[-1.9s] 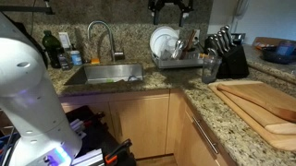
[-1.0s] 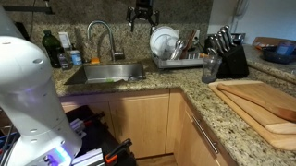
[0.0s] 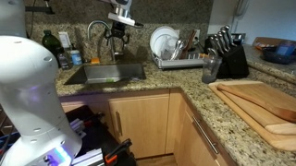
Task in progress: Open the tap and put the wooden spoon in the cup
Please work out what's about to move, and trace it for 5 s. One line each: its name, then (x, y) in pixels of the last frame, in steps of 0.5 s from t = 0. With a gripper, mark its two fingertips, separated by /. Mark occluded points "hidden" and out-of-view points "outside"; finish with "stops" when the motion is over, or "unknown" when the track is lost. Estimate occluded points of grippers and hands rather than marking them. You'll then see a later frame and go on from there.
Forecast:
gripper: (123, 50)/(109, 46) (119, 56)/(106, 53) (128, 60)/(116, 59) (136, 48)/(125, 47) (133, 47)/(123, 47) (134, 46)/(124, 46) (128, 47)/(118, 45) (129, 46)/(119, 45) (128, 48)/(119, 46) (129, 49)/(120, 47) (131, 48)/(122, 48)

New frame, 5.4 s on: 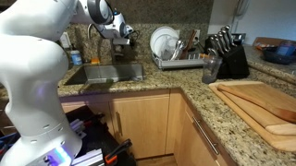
gripper: (132, 48)/(123, 48) (132, 48)/(124, 48) (132, 44)/(124, 43) (133, 30)/(125, 25) (129, 31)/(120, 25) (120, 37)/(112, 32) (118, 37)/(111, 33) (111, 42)/(105, 38) (105, 37)/(102, 36) (120, 41)/(117, 44) (131, 33)/(130, 41)

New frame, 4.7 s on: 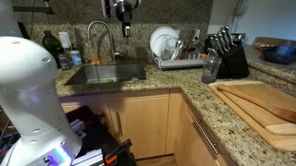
gripper: (129, 36)/(127, 43) (132, 34)/(133, 42) (150, 18)/(157, 31) (150, 17)/(164, 30) (211, 44)/(232, 48) (218, 58)/(238, 60) (239, 111)/(256, 107) (291, 116)/outside (278, 112)/(289, 101) (274, 104)/(281, 94) (253, 107)/(260, 96)

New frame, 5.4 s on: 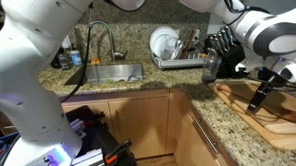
wooden spoon: (263, 103) (263, 105) (263, 105) (262, 107) (261, 111) (262, 110) (273, 88) (280, 51) (284, 41) (259, 21) (246, 17)
gripper: (252, 110)/(258, 99) (253, 110)/(261, 101) (254, 111)/(262, 101) (253, 114)/(261, 106) (256, 115)/(259, 112) (261, 115)/(264, 113) (281, 92)/(282, 90) (293, 50)/(292, 48) outside (258, 18)/(256, 18) (253, 17)/(251, 17)

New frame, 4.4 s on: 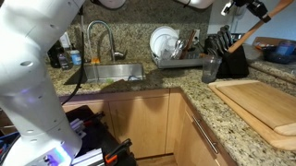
wooden spoon: (262, 22) (247, 18) (240, 11) (239, 7) (232, 3) (223, 2) (222, 5) (221, 8) (219, 12) (217, 15) (216, 18)
gripper: (268, 20)/(266, 20) (253, 17)/(250, 17) (245, 4)/(242, 4) outside outside outside outside (224, 2)/(221, 3) (222, 6)/(220, 7) (218, 12)/(215, 13) (217, 16)/(215, 17)

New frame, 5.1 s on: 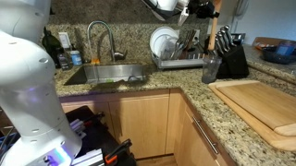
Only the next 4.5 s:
wooden spoon: (216, 19) (215, 16) (214, 20) (213, 27) (213, 27) (214, 25) (216, 24) (216, 25) (215, 28) (212, 39)
gripper: (217, 15)/(215, 17) (217, 14)/(214, 16) (217, 16)/(215, 17) (216, 24)/(213, 25) (216, 23)/(214, 24) (220, 17)/(218, 18) (219, 20)/(216, 21) (218, 21)/(216, 22) (217, 23)/(215, 24) (214, 37)/(212, 38)

